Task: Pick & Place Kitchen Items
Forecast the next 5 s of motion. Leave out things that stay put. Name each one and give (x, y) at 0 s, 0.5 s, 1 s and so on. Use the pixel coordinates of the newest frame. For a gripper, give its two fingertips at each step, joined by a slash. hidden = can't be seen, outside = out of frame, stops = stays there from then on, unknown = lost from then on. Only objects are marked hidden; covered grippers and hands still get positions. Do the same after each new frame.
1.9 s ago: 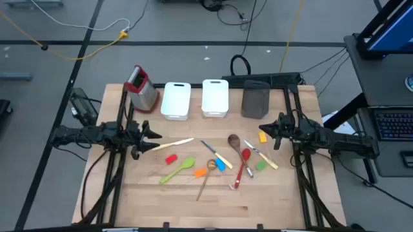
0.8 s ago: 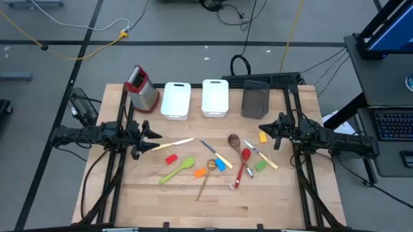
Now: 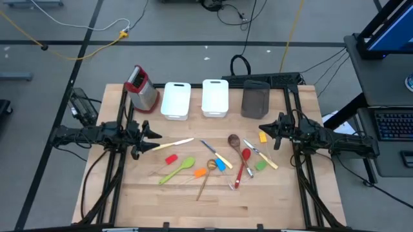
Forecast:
robot's left gripper: (162, 138)/(160, 145) (162, 138)/(160, 145) (162, 130)/(161, 138) (158, 124)/(157, 133) (163, 132)/(160, 139) (173, 163)/(173, 169) (180, 164)/(182, 169) (178, 165)/(181, 170) (181, 155)/(185, 159) (180, 159)/(184, 164) (167, 158)/(173, 163)

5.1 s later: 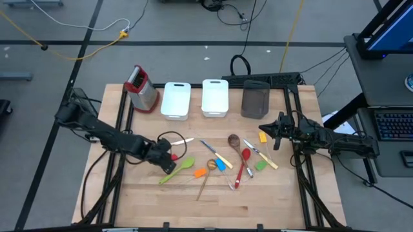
red spatula with clear handle: (163, 165) (163, 165) (163, 165) (163, 165) (163, 165) (163, 165) hidden hidden hidden hidden (196, 136)
robot's left gripper: (167, 159)/(173, 164) (167, 158)/(173, 163) (168, 157)/(173, 163) (168, 160)/(173, 166) (168, 158)/(173, 163) (167, 157)/(171, 161) (168, 159)/(170, 161) (169, 160)/(171, 162) (170, 164)/(172, 166) (177, 162)/(179, 164) (201, 125)/(203, 126)

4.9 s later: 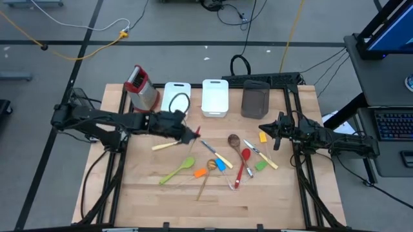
red spatula with clear handle: (194, 140) (202, 119) (223, 119) (232, 120) (232, 122) stops
robot's left gripper: (199, 133)/(201, 134) (206, 110)/(208, 111) (231, 110)/(233, 111) (237, 109)/(239, 111) (238, 115)/(240, 117) (240, 116)/(241, 118) (241, 117)/(242, 119) (242, 118)/(242, 121) stops
robot's right gripper: (259, 127)/(259, 127) (260, 122)/(260, 122) (248, 121)/(248, 119) (236, 121)/(238, 114) (235, 126)/(235, 119) (235, 128)/(235, 118) (232, 124)/(232, 115) (232, 123)/(231, 116) (231, 123)/(231, 120) stops

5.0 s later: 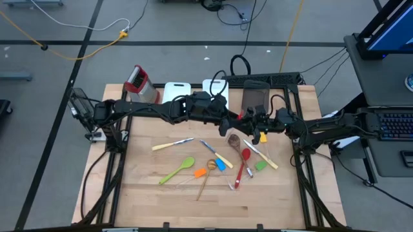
red spatula with clear handle: (234, 124) (234, 121) (234, 118) (246, 102) (255, 97) (255, 101) (254, 103) (252, 103) (250, 101) stops
robot's left gripper: (241, 118)/(243, 123) (239, 111)/(243, 117) (232, 95)/(236, 101) (221, 99)/(225, 107) (220, 107)/(224, 115) (221, 111)/(225, 120) (221, 111)/(225, 120) (221, 111)/(225, 120) (221, 111)/(225, 120) (220, 113)/(224, 122) (216, 116)/(220, 125)
robot's right gripper: (231, 123)/(231, 121) (231, 123)/(231, 121) (231, 118)/(232, 117) (243, 100)/(243, 101) (253, 91)/(254, 92) (251, 100)/(252, 102) (250, 102)/(251, 105) (250, 99)/(252, 103) (254, 96)/(255, 98) (252, 91)/(252, 91) (257, 110)/(257, 110)

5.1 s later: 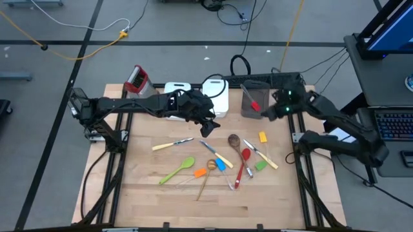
robot's left gripper: (216, 116)/(220, 125) (216, 115)/(221, 125) (204, 119)/(209, 127) (186, 118)/(190, 125) stops
robot's right gripper: (262, 116)/(262, 116) (271, 131)/(271, 131) (273, 143)/(274, 143) (270, 142)/(272, 142) (264, 142)/(271, 140) (259, 142)/(267, 140) (257, 137)/(265, 136) (261, 138)/(269, 136) (261, 138)/(269, 136) (262, 141)/(271, 139) (268, 144)/(277, 141)

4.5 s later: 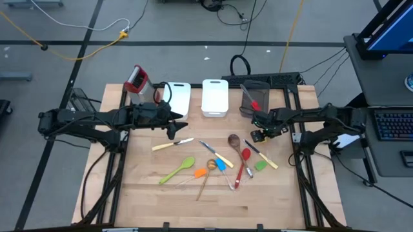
yellow spatula with clear handle: (265, 145) (265, 145) (266, 145) (266, 145) (264, 143) (260, 140) (257, 129) (255, 104) (254, 103) (253, 98) (253, 94)
robot's right gripper: (262, 141)/(271, 139) (268, 144)/(277, 141) (268, 144)/(277, 142) (271, 142)/(274, 141) (267, 137)/(269, 137) (261, 132)/(262, 132) (246, 123)/(246, 124) (256, 96)/(256, 97) (257, 98)/(257, 99) (259, 94)/(259, 95) (259, 94)/(259, 96)

